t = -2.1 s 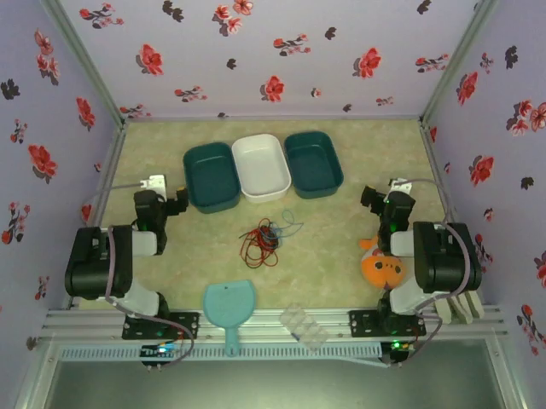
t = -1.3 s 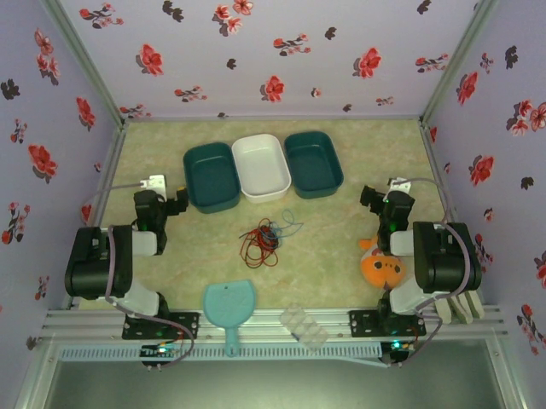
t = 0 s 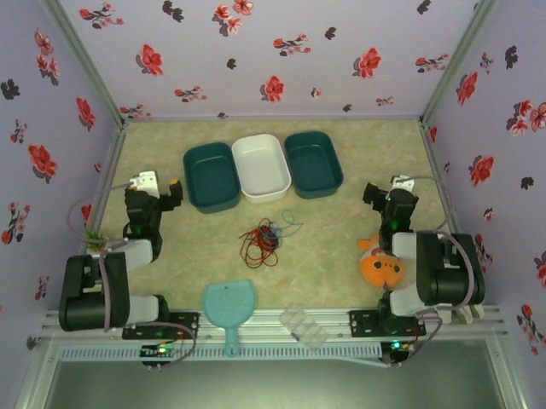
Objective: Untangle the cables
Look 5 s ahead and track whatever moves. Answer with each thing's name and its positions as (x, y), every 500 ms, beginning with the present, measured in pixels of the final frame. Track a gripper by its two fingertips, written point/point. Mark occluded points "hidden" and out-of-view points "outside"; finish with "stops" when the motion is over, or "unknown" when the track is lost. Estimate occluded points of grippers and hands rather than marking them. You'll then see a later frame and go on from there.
blue cable: (282, 228) (282, 228) (282, 228) (282, 228) (282, 227) (282, 227) (282, 227) (286, 218) (300, 197) (314, 174) (324, 153)
robot's left gripper: (141, 184)/(172, 180) (132, 176)/(162, 166) (179, 194)/(208, 188) (212, 210)/(240, 209) (232, 217)/(260, 220) (240, 225)/(261, 227) (245, 228)/(261, 229) (253, 231)/(254, 231) stops
robot's right gripper: (375, 184)/(404, 193) (383, 170)/(413, 183) (330, 193)/(363, 196) (314, 203)/(343, 205) (301, 210)/(322, 210) (290, 212)/(306, 211) (289, 212)/(291, 212) (300, 196)/(300, 196) (326, 168)/(327, 168) (348, 125)/(348, 125) (363, 83)/(363, 83)

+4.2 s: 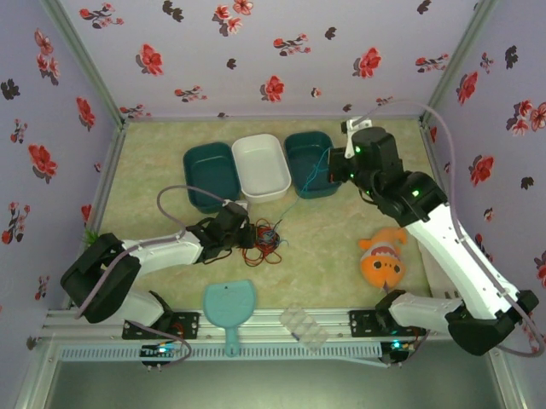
blue cable: (307, 187) (318, 165) (328, 144) (335, 131) (323, 150) (317, 165) (318, 175) stops
robot's left gripper: (252, 233)/(253, 233) (252, 233)/(253, 233) (252, 234)/(253, 234) (244, 233)/(256, 234) (235, 227)/(253, 228) (231, 227)/(253, 228) (228, 226)/(254, 226) (235, 223)/(256, 222) (242, 226)/(259, 225) (245, 227)/(260, 227) (249, 227)/(258, 227)
robot's right gripper: (335, 152)/(335, 152) (354, 109)/(354, 109) (369, 69)/(369, 69) (354, 79)/(354, 79) (334, 106)/(334, 105) (324, 144)/(331, 143) (314, 164)/(327, 162) (294, 196)/(305, 197) (274, 220)/(282, 222) (270, 229)/(276, 230) (271, 226)/(271, 226)

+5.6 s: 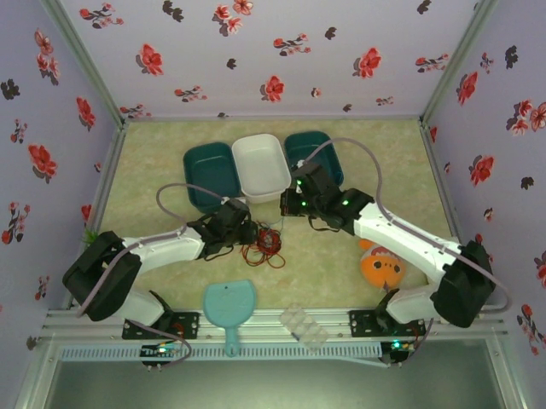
blue cable: (277, 221) (289, 204) (298, 190) (304, 174) (313, 153) (307, 145) (318, 127) (324, 140) (315, 160) (314, 165) (314, 166)
red cable: (260, 245) (267, 244) (272, 242) (275, 240) stops
red cable: (266, 240) (274, 237) (281, 237) (285, 236) stops
red cable: (270, 247) (278, 244) (285, 244) (289, 244) stops
black cable: (267, 241) (281, 237) (287, 237) (291, 238) stops
robot's left gripper: (249, 230)/(255, 230) (249, 235)/(250, 235) (248, 237)/(248, 237) (238, 230)/(261, 230) (238, 225)/(265, 228) (246, 226)/(271, 230) (246, 226)/(272, 231) (244, 227)/(270, 231) (243, 226)/(269, 230) (245, 220)/(272, 225) (251, 210)/(273, 211)
robot's right gripper: (283, 201)/(283, 201) (292, 179)/(292, 179) (302, 162)/(302, 162) (307, 138)/(308, 138) (319, 101)/(319, 101) (331, 76)/(331, 76) (332, 67)/(333, 67) (331, 92)/(331, 92) (316, 129)/(317, 129) (308, 143)/(316, 143) (319, 168)/(331, 169)

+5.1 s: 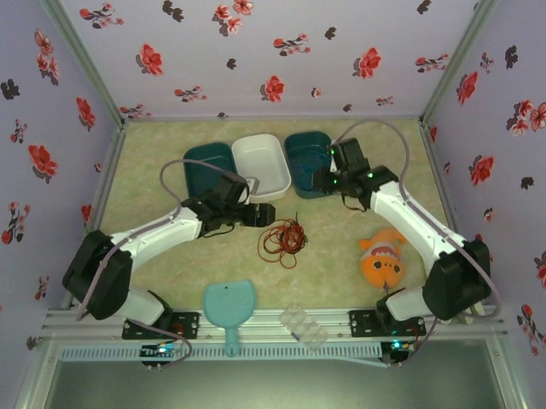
red cable: (276, 240) (276, 240) (276, 240) (276, 240) (273, 237) (267, 231) (257, 223) (232, 215) (218, 184) (215, 149) (241, 121)
robot's left gripper: (252, 213)/(273, 215) (251, 233)/(265, 234) (260, 240)/(268, 239) (264, 241)/(264, 241) (261, 238)/(261, 238) (252, 230)/(253, 230) (240, 217)/(240, 217) (209, 201)/(210, 201) (182, 177)/(182, 177) (194, 124)/(195, 124) (224, 96)/(225, 96)
robot's right gripper: (318, 180)/(329, 181) (301, 215)/(315, 215) (288, 227)/(311, 225) (280, 230)/(310, 226) (283, 235)/(313, 231) (293, 239)/(323, 238) (294, 238)/(324, 239) (298, 237)/(327, 238) (301, 236)/(330, 238) (301, 225)/(331, 227) (306, 213)/(337, 216)

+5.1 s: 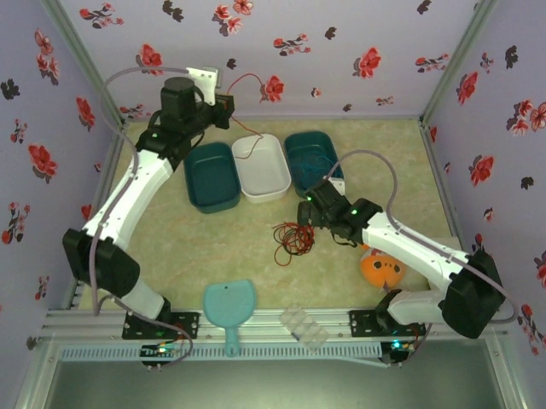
red cable: (246, 116) (258, 144) (261, 157) (262, 166) (263, 172) stops
robot's left gripper: (230, 97)/(231, 98) (243, 123)/(244, 123) (248, 150)/(248, 150) (251, 157)/(252, 157) (243, 155)/(258, 157) (239, 144)/(266, 150) (254, 199)/(274, 207) (271, 220)/(285, 224) (276, 227)/(285, 230) (285, 226)/(289, 228) (283, 223)/(284, 224)
robot's right gripper: (307, 212)/(339, 214) (312, 205)/(345, 208) (314, 203)/(347, 206) (314, 204)/(347, 207) (313, 204)/(346, 207) (313, 207)/(341, 209) (309, 211)/(336, 214) (304, 218)/(330, 220) (303, 217)/(329, 220) (301, 218)/(327, 221) (303, 222)/(329, 225)

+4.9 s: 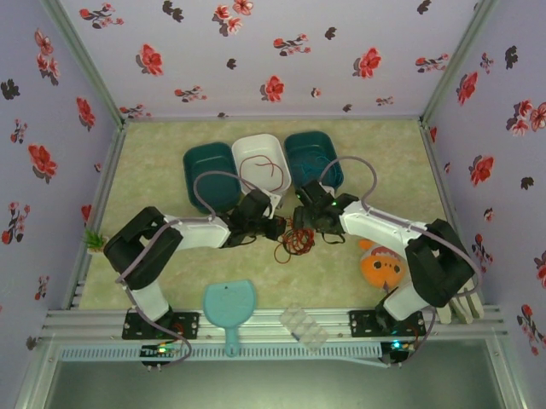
red cable: (294, 233) (285, 230) (274, 225) (273, 226) (273, 226) (270, 213) (263, 192) (255, 171) (252, 159) (244, 135) (245, 128)
red cable: (295, 242) (292, 242) (281, 239) (281, 240) (282, 240) (292, 240) (297, 238) stops
black cable: (298, 240) (295, 244) (282, 243) (282, 243) (282, 244) (290, 246) (295, 245) (296, 246) stops
robot's left gripper: (285, 225)/(285, 225) (272, 213)/(272, 213) (262, 207)/(263, 207) (263, 209)/(264, 209) (263, 207)/(263, 208) (256, 195)/(257, 195) (242, 174)/(242, 174) (225, 155)/(225, 155) (230, 138)/(231, 139) (231, 112)/(231, 112) (236, 105)/(236, 106)
robot's right gripper: (302, 220)/(328, 224) (310, 231)/(336, 235) (311, 229)/(337, 234) (284, 222)/(314, 222) (282, 228)/(311, 226) (296, 232)/(324, 235) (300, 232)/(325, 235) (301, 231)/(325, 235) (303, 232)/(329, 236) (305, 226)/(335, 229) (313, 219)/(344, 223)

